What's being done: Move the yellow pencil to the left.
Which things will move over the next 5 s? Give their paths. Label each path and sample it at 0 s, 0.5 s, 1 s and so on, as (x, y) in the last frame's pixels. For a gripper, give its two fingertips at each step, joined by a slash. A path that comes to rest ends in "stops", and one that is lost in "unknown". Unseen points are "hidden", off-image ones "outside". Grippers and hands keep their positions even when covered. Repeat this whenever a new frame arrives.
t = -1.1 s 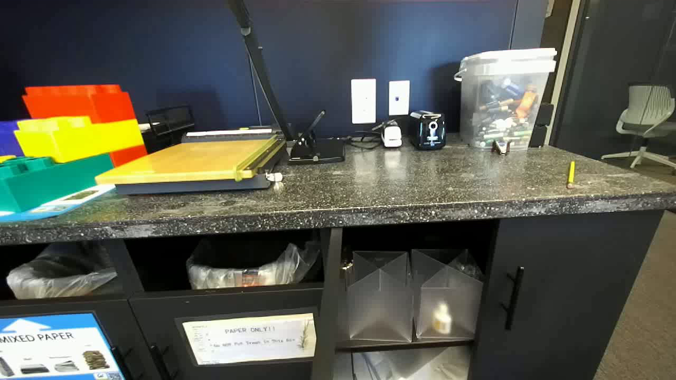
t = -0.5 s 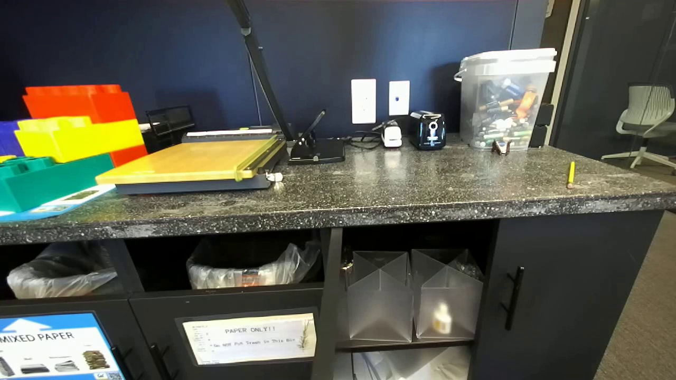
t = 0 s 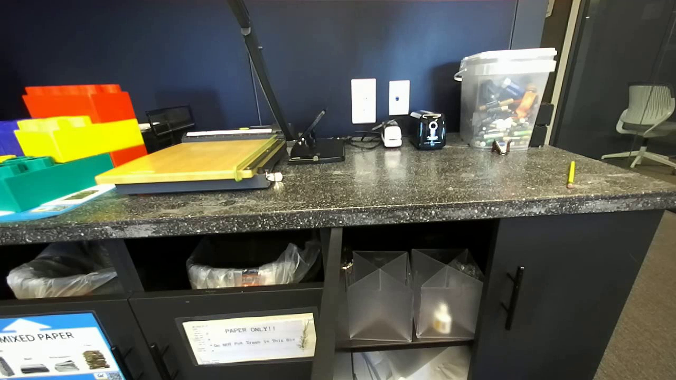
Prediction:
yellow pencil: (571, 174) (571, 174) (571, 174) (571, 174) (571, 174) (571, 174) (571, 173) (556, 162) (510, 127) (446, 138) (434, 163)
black two-finger gripper: outside outside (561, 75)/(633, 81) (540, 128)/(602, 136) (540, 155)/(599, 164) (545, 171)/(592, 178) (557, 175)/(582, 178) (550, 165)/(559, 166) (505, 128)/(511, 130) (441, 139)/(443, 143) (425, 163)/(426, 168)

